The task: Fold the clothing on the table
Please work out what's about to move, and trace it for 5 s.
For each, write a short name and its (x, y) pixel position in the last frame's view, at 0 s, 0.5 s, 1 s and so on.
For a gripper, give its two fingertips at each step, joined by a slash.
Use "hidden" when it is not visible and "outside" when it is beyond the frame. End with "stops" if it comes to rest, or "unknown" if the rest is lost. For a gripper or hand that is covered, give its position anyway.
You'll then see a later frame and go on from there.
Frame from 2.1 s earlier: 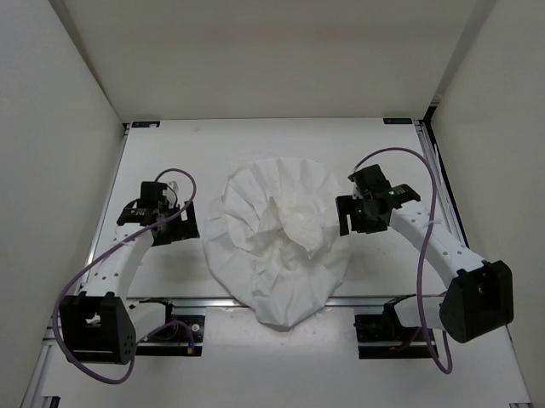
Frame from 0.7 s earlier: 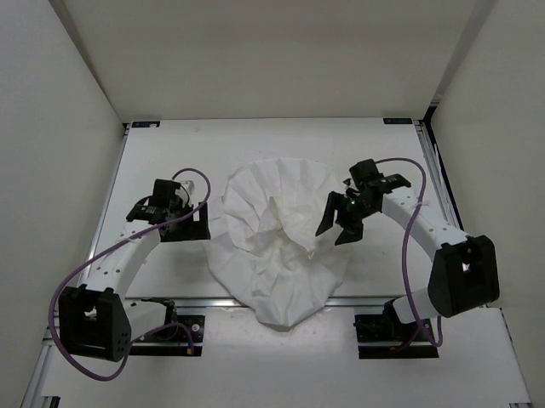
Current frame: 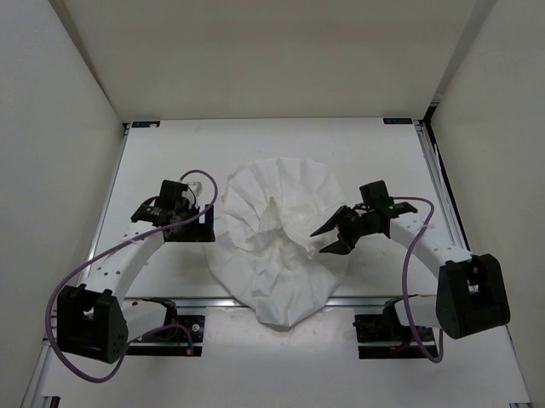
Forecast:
white pleated skirt: (278, 236) (293, 225) (308, 214) (319, 201) (329, 189) (337, 199) (355, 201) (309, 152) (327, 199) (320, 187) (324, 189)
robot's left gripper: (187, 239)/(214, 239) (191, 236)/(217, 237) (216, 217)/(238, 215) (212, 220)/(234, 217) (210, 221)/(232, 218) (209, 219)/(231, 215) (208, 218)/(231, 214) (211, 219)/(233, 215) (224, 219)/(245, 215) (262, 206)/(274, 199) (276, 210)/(287, 206)
robot's right gripper: (311, 236)/(319, 250) (313, 247)/(313, 247) (329, 173)/(329, 173) (330, 128)/(330, 128) (376, 158)/(376, 158) (385, 179)/(385, 179) (333, 165)/(333, 165) (363, 129)/(363, 129) (361, 256)/(361, 256) (361, 235)/(361, 235) (361, 239)/(361, 239)

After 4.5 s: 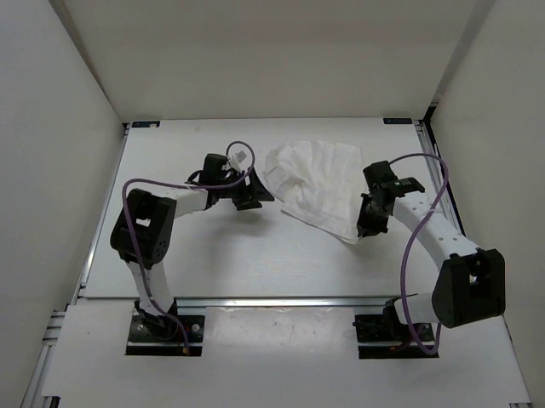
white pleated skirt: (320, 187) (324, 189) (328, 192) (330, 194) (323, 182) (309, 189) (295, 198) (289, 158) (291, 186) (307, 187) (309, 109)
robot's left gripper: (262, 206)/(274, 199) (276, 210)/(287, 206) (273, 200)/(284, 196) (289, 213)/(293, 211) (284, 190)/(284, 190) (249, 157)/(249, 157) (249, 149)/(249, 149) (233, 129)/(233, 129) (244, 193)/(244, 193) (256, 157)/(256, 157) (244, 114)/(244, 114)
robot's right gripper: (361, 235)/(361, 235) (361, 239)/(361, 239) (364, 242)/(364, 242) (366, 242)/(366, 242) (376, 226)/(376, 226) (360, 174)/(360, 174) (364, 170)/(364, 170) (348, 134)/(348, 134) (344, 205)/(344, 205) (356, 156)/(356, 156) (371, 122)/(371, 122)

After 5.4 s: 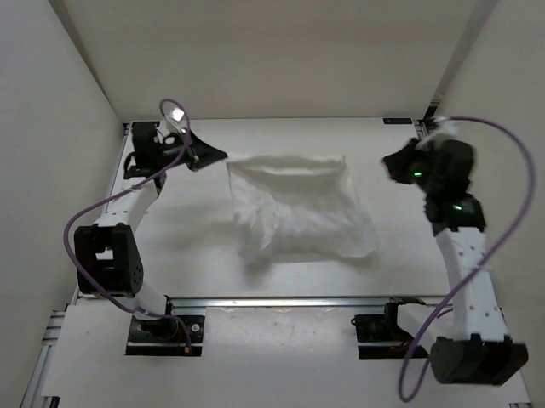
white pleated skirt: (298, 208) (223, 199) (251, 197) (312, 193) (296, 200) (280, 208) (265, 214) (268, 223) (292, 241) (298, 241) (303, 241)
robot's left gripper: (227, 155)/(227, 155) (218, 151)/(218, 151) (261, 141)/(261, 141) (257, 152)/(257, 152) (274, 174)/(274, 174) (303, 205)/(303, 205) (212, 170)/(212, 170) (275, 218)/(275, 218) (303, 238)/(303, 238) (277, 218)/(293, 216) (259, 191)/(275, 193)
robot's right gripper: (382, 159)/(382, 159) (379, 153)/(379, 153) (363, 168)/(363, 168) (350, 190)/(362, 193) (335, 211)/(347, 213) (354, 201)/(365, 204) (349, 204)/(360, 207) (342, 206)/(353, 209) (335, 205)/(346, 207) (314, 211)/(324, 213) (300, 221)/(310, 222)

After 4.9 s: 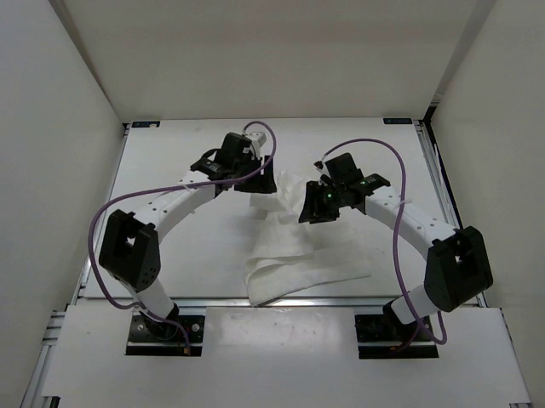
robot's left gripper: (258, 188)/(276, 189) (265, 177)/(289, 181) (263, 181)/(280, 186) (267, 188)/(274, 190) (262, 190)/(279, 195) (263, 192)/(274, 195) (266, 196)/(266, 196) (263, 195)/(263, 195) (253, 190)/(253, 190) (218, 178)/(237, 178) (231, 176)/(253, 174)
robot's right gripper: (300, 220)/(309, 221) (301, 227)/(310, 228) (302, 229)/(311, 229) (301, 229)/(310, 230) (299, 227)/(309, 228) (299, 228)/(309, 228) (298, 234)/(307, 233) (298, 241)/(308, 241) (314, 244)/(314, 244) (325, 235)/(325, 235) (283, 217)/(284, 217)

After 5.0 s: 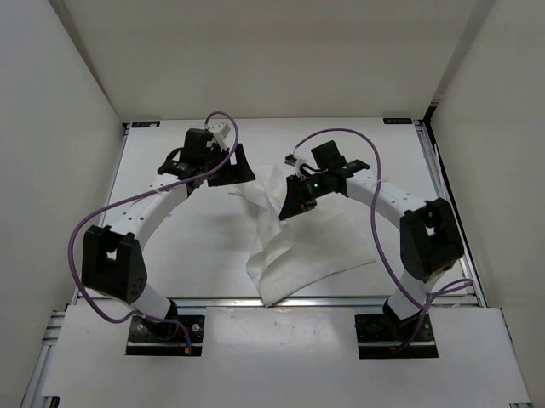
white pleated skirt: (305, 233) (304, 233) (302, 232) (289, 211) (286, 211) (286, 211) (286, 211) (286, 211) (286, 211) (284, 209) (276, 204)
robot's left gripper: (231, 180)/(253, 176) (234, 213)/(254, 208) (240, 219)/(261, 215) (253, 212)/(273, 207) (271, 202)/(286, 195) (275, 200)/(291, 188) (280, 209)/(296, 197) (286, 205)/(299, 195) (282, 213)/(295, 205) (290, 207)/(290, 207) (245, 188)/(245, 188)
robot's right gripper: (280, 217)/(281, 217) (302, 215)/(308, 216) (334, 273)/(334, 273) (337, 230)/(337, 230) (342, 233)/(344, 233) (346, 239)/(348, 239) (353, 243)/(356, 243) (353, 242)/(355, 242) (354, 245)/(356, 245) (351, 244)/(355, 244) (325, 246)/(335, 247)

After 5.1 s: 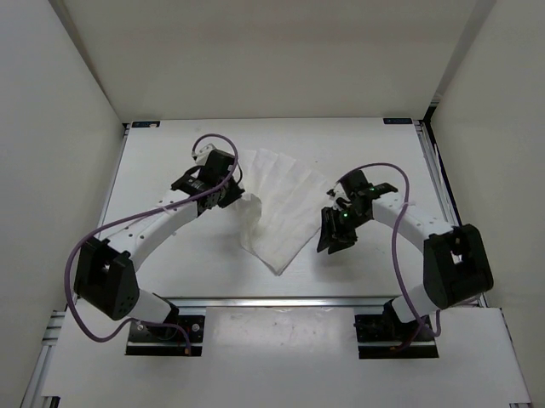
white pleated skirt: (274, 202) (265, 202) (263, 203) (265, 203) (279, 201) (277, 220) (276, 222) (274, 223) (275, 216) (283, 205) (282, 232)
robot's left gripper: (239, 194)/(239, 194) (217, 207)/(217, 207) (218, 212)/(218, 212) (217, 215)/(217, 215) (219, 222)/(219, 222) (221, 252)/(221, 252) (217, 253)/(217, 253) (216, 254)/(216, 254) (214, 251)/(214, 251) (226, 217)/(226, 217) (226, 258)/(226, 258)
robot's right gripper: (318, 250)/(327, 252) (296, 248)/(306, 252) (282, 258)/(292, 264) (277, 263)/(277, 263) (329, 237)/(329, 237) (329, 265)/(331, 266) (321, 274)/(331, 278) (317, 271)/(326, 275) (325, 260)/(325, 260) (334, 222)/(334, 222) (342, 264)/(342, 264)

